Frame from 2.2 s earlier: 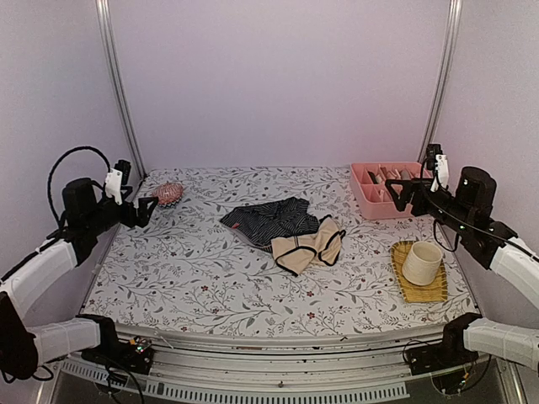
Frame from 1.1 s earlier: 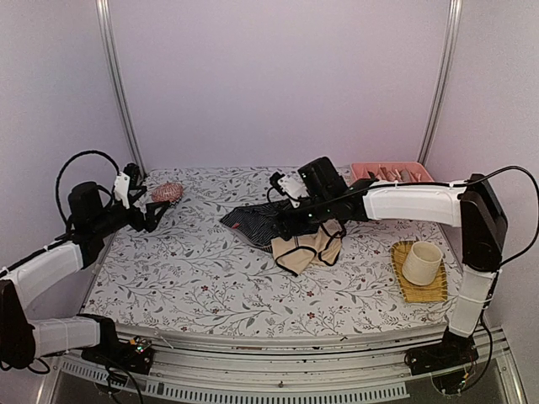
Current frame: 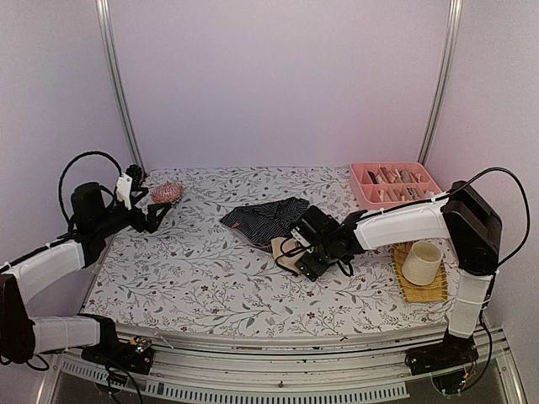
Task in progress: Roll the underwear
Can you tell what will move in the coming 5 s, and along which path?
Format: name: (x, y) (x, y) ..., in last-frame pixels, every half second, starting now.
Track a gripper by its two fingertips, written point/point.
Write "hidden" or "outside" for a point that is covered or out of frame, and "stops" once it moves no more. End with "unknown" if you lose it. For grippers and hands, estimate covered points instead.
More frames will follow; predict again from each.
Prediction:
dark striped underwear: (273, 225) (273, 225) (273, 225) (273, 225) (273, 225) (273, 225) (273, 225) (273, 226) (273, 235) (281, 267) (281, 267)
beige underwear with black trim: (309, 246) (307, 245) (307, 228) (257, 198) (199, 213) (176, 242) stops
robot's left gripper: (149, 190)/(171, 205) (149, 191)/(171, 205) (149, 191)/(171, 205) (118, 184)/(147, 188) (72, 185)/(103, 177) (125, 174)/(152, 183) (241, 192)/(255, 221) (249, 216)/(262, 239) (223, 207)/(240, 228) (221, 210)/(238, 231) (231, 209)/(248, 228)
robot's right gripper: (305, 268)/(327, 246) (306, 256)/(319, 244) (315, 235)/(316, 234) (275, 166)/(276, 165) (183, 216)/(203, 193) (248, 207)/(276, 183) (299, 247)/(327, 230) (303, 247)/(313, 242) (295, 253)/(295, 253) (289, 327)/(292, 313) (283, 274)/(295, 252)

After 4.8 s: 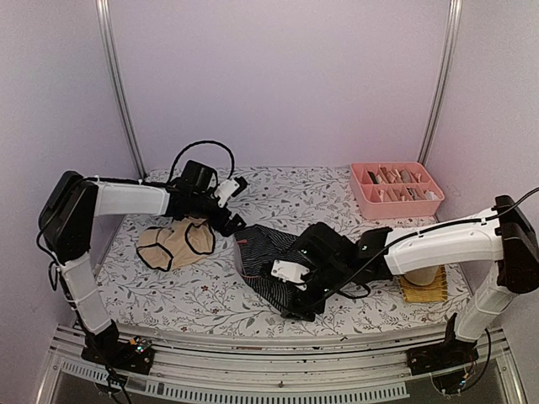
dark striped underwear: (281, 267) (281, 267) (281, 267) (281, 267) (281, 267) (281, 266) (275, 254) (264, 228) (263, 226) (262, 223) (274, 234)
robot's left gripper: (227, 206)/(244, 226) (230, 216)/(247, 233) (225, 221)/(240, 235) (232, 225)/(241, 234) (231, 228)/(238, 234) (236, 232)/(236, 232) (233, 211)/(233, 211) (229, 185)/(229, 185) (225, 167)/(225, 167) (207, 158)/(207, 158) (204, 189)/(204, 189)
robot's right gripper: (283, 316)/(290, 290) (275, 257)/(287, 238) (277, 256)/(283, 242) (280, 251)/(284, 243) (281, 249)/(283, 245) (281, 244)/(281, 243) (291, 212)/(291, 212) (305, 188)/(305, 188) (325, 157)/(326, 157) (332, 164)/(333, 163) (335, 173)/(335, 172)

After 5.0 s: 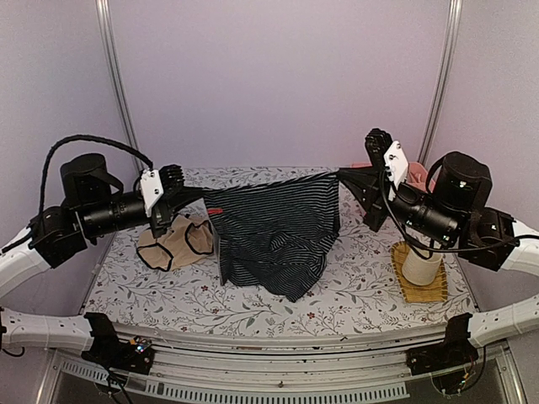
dark striped underwear: (275, 235) (280, 228) (282, 222) (282, 222) (282, 224) (282, 233) (281, 242) (282, 247) stops
robot's left gripper: (204, 193)/(204, 193) (226, 198)/(226, 198) (248, 185)/(248, 185) (245, 182)/(245, 182) (239, 194)/(239, 194) (236, 212)/(236, 212) (235, 226)/(235, 226) (236, 244)/(236, 244) (240, 252)/(240, 253) (240, 253)/(240, 257) (241, 248)/(238, 266)
robot's right gripper: (337, 174)/(337, 173) (328, 167)/(329, 167) (310, 166)/(310, 166) (306, 165)/(307, 164) (308, 185)/(308, 185) (308, 212)/(308, 211) (314, 237)/(315, 236) (312, 249)/(312, 249) (316, 252)/(317, 252) (321, 250)/(321, 249) (320, 254)/(323, 249)

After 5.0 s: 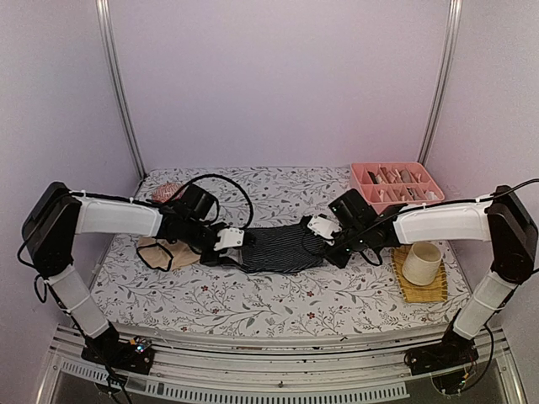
robot's left gripper: (241, 247)/(239, 265) (250, 227)/(250, 230) (246, 238)/(246, 238) (238, 235)/(240, 237) (226, 201)/(237, 222) (225, 230)/(223, 265) (237, 246)/(232, 273) (242, 254)/(238, 269) (241, 260)/(241, 261) (240, 242)/(240, 243) (240, 244)/(239, 245)
robot's right gripper: (320, 255)/(324, 249) (311, 237)/(321, 225) (304, 219)/(311, 216) (313, 222)/(320, 220) (309, 198)/(325, 191) (305, 247)/(319, 223) (310, 241)/(326, 216) (311, 239)/(328, 215) (304, 273)/(314, 239) (301, 282)/(304, 253) (291, 276)/(294, 247)

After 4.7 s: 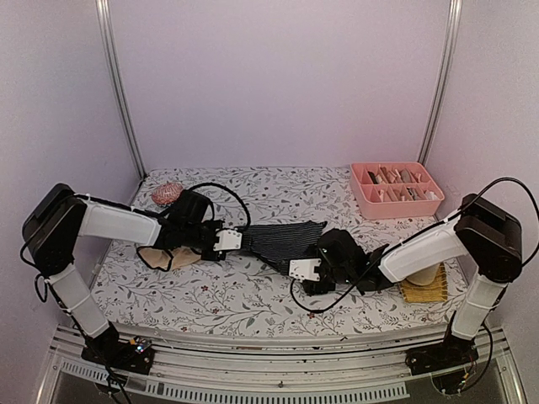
dark striped underwear: (284, 244) (283, 244) (282, 243) (281, 242) (281, 243) (277, 248) (269, 259) (266, 256) (268, 248) (271, 244) (276, 243)
robot's left gripper: (240, 246)/(239, 247) (239, 244)/(239, 245) (239, 244)/(239, 245) (237, 241)/(237, 242) (236, 243)/(236, 244) (233, 249)/(233, 250) (223, 267)/(223, 268) (220, 261)/(220, 262) (224, 249)/(223, 250) (227, 234)/(227, 236) (233, 222)/(233, 227)
robot's right gripper: (301, 282)/(304, 255) (272, 281)/(277, 250) (269, 268)/(278, 244) (291, 263)/(296, 247) (302, 267)/(304, 259) (304, 269)/(304, 268) (296, 280)/(296, 279) (297, 263)/(298, 262) (296, 249)/(296, 248) (301, 244)/(301, 243) (305, 242)/(305, 240)

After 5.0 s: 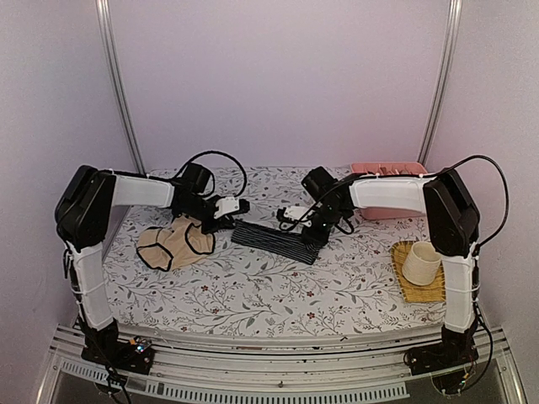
robot's left gripper: (232, 223)/(233, 228) (228, 217)/(230, 228) (230, 205)/(231, 211) (247, 219)/(247, 219) (246, 230)/(246, 230) stops
robot's right gripper: (305, 242)/(305, 240) (306, 238)/(312, 226) (306, 216)/(311, 208) (289, 232)/(290, 230) (293, 241)/(294, 240) (304, 232)/(305, 230) (301, 239)/(310, 224) (301, 244)/(310, 224) (305, 247)/(314, 226) (309, 236)/(320, 216) (309, 219)/(322, 199)

